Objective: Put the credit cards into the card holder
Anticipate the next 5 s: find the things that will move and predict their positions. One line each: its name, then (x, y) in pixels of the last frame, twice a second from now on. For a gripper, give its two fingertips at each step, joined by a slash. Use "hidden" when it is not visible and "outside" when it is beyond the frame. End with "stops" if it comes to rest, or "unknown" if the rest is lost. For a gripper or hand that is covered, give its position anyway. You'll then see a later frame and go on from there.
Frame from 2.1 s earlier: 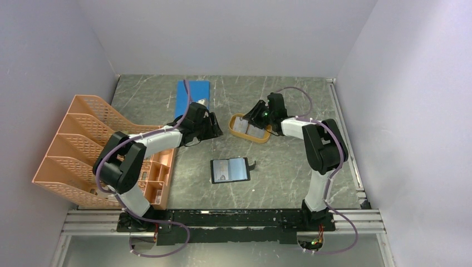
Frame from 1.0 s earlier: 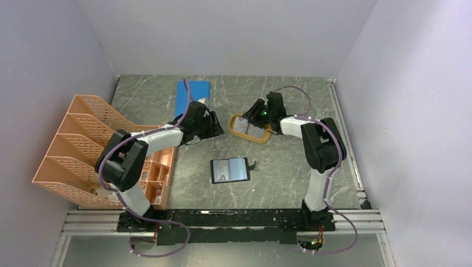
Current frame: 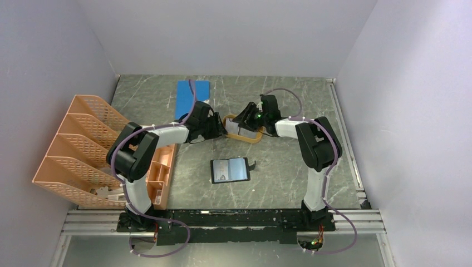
robot's right gripper: (233, 120)/(238, 125) (233, 122)/(238, 126) (233, 118)/(243, 122) (232, 121)/(239, 124) (243, 124)/(243, 124) (237, 125)/(246, 129) (229, 124)/(240, 126) (239, 122)/(239, 122) (245, 127)/(245, 127) (242, 132)/(247, 135) (244, 134)/(246, 136)

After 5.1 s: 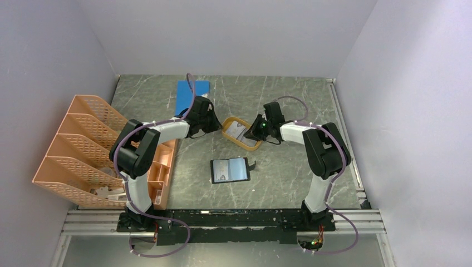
silver credit card: (247, 137) (247, 137) (246, 137) (246, 137) (245, 136) (245, 136) (243, 133) (241, 130) (240, 128) (245, 127) (241, 130)
robot's left gripper: (222, 128)/(222, 128) (222, 128)/(222, 128) (222, 128)/(222, 128) (222, 128)/(222, 128) (222, 128)/(222, 128) (222, 128)/(222, 128) (222, 128)/(222, 128) (222, 129)/(222, 128) (219, 130)/(221, 129) (205, 110)/(221, 104) (218, 119)/(225, 118)
robot's right gripper: (245, 135)/(246, 136) (244, 133)/(247, 136) (242, 128)/(245, 131) (240, 128)/(243, 131) (239, 129)/(241, 130) (241, 130)/(241, 130) (246, 133)/(246, 133) (246, 127)/(246, 127) (247, 125)/(247, 125) (252, 123)/(252, 123) (249, 127)/(249, 127)

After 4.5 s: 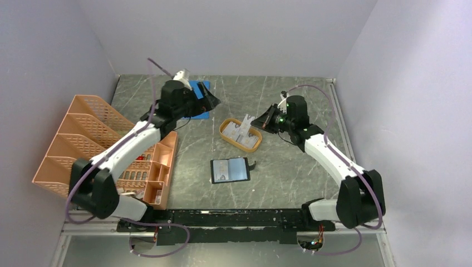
silver credit card: (245, 127) (241, 130) (240, 131) (238, 132) (237, 132) (237, 129) (245, 140) (257, 156) (262, 161) stops
robot's left gripper: (203, 108)/(220, 102) (220, 120)/(225, 119) (230, 128)/(229, 128) (236, 133)/(236, 133) (237, 134)/(237, 134) (237, 130)/(237, 130) (233, 130)/(235, 133) (227, 168)/(238, 173) (233, 166)/(245, 172) (233, 169)/(239, 172) (233, 169)/(234, 170)
robot's right gripper: (252, 123)/(252, 123) (249, 128)/(249, 128) (247, 128)/(247, 128) (246, 129)/(246, 129) (246, 129)/(247, 129) (241, 130)/(242, 130) (242, 130)/(242, 130) (259, 163)/(259, 163) (264, 162)/(264, 162) stops

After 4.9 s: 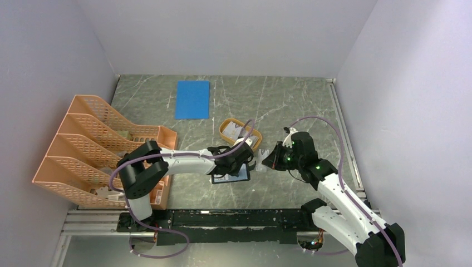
silver credit card: (263, 160) (263, 160) (263, 159) (259, 164) (254, 170) (250, 175) (248, 176) (247, 176) (244, 178) (237, 176) (228, 176)
robot's left gripper: (234, 169)/(234, 169) (228, 167)/(239, 173) (228, 169)/(241, 177) (235, 172)/(235, 172) (233, 172)/(233, 172) (232, 172)/(232, 172) (232, 172)/(232, 172) (232, 172)/(232, 172) (230, 172)/(230, 172) (222, 167)/(229, 170) (214, 167)/(221, 169)
robot's right gripper: (263, 162)/(263, 162) (263, 161)/(263, 161) (263, 160)/(263, 160) (263, 161)/(263, 161) (254, 169)/(254, 169) (249, 175)/(249, 175) (247, 176)/(248, 177) (246, 177)/(246, 177) (244, 179)/(245, 179) (236, 176)/(236, 176) (226, 176)/(226, 176)

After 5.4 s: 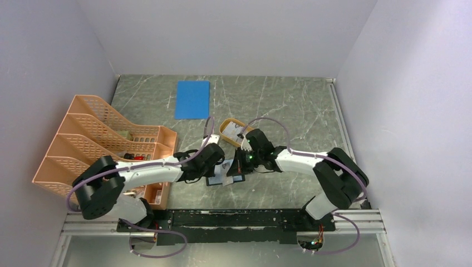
robot's left gripper: (210, 169)/(212, 169) (209, 169)/(210, 170) (209, 170)/(210, 170) (207, 171)/(208, 171) (200, 176)/(200, 176) (202, 174)/(202, 175) (203, 174)/(203, 174) stops
robot's right gripper: (227, 175)/(228, 175) (232, 168)/(232, 168) (229, 171)/(229, 171) (228, 172)/(228, 172) (226, 171)/(226, 171) (225, 172)/(225, 172) (224, 172)/(224, 172) (221, 172)/(221, 172) (219, 173)/(221, 174) (217, 172)/(223, 174) (214, 172)/(221, 174)

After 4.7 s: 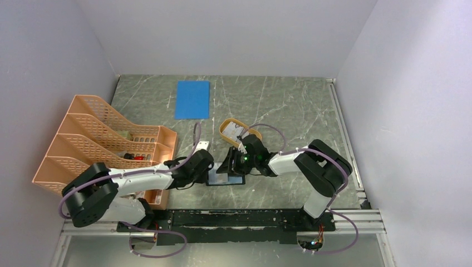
silver credit card: (221, 174) (222, 174) (227, 172) (229, 171) stops
black open card holder: (226, 173) (228, 172) (233, 169) (235, 168) stops
robot's left gripper: (206, 176)/(206, 176) (205, 178)/(205, 178) (205, 178)/(206, 178) (208, 176)/(208, 176) (224, 170)/(224, 170) (226, 173)/(226, 173) (226, 172)/(226, 172) (224, 171)/(225, 171) (215, 168)/(215, 168) stops
robot's right gripper: (217, 172)/(222, 174) (215, 170)/(223, 172) (221, 168)/(233, 169) (224, 165)/(238, 165) (224, 164)/(237, 166) (224, 164)/(237, 166) (229, 160)/(241, 162) (232, 161)/(240, 162) (241, 163)/(242, 163) (240, 164)/(241, 164) (235, 166)/(236, 166)

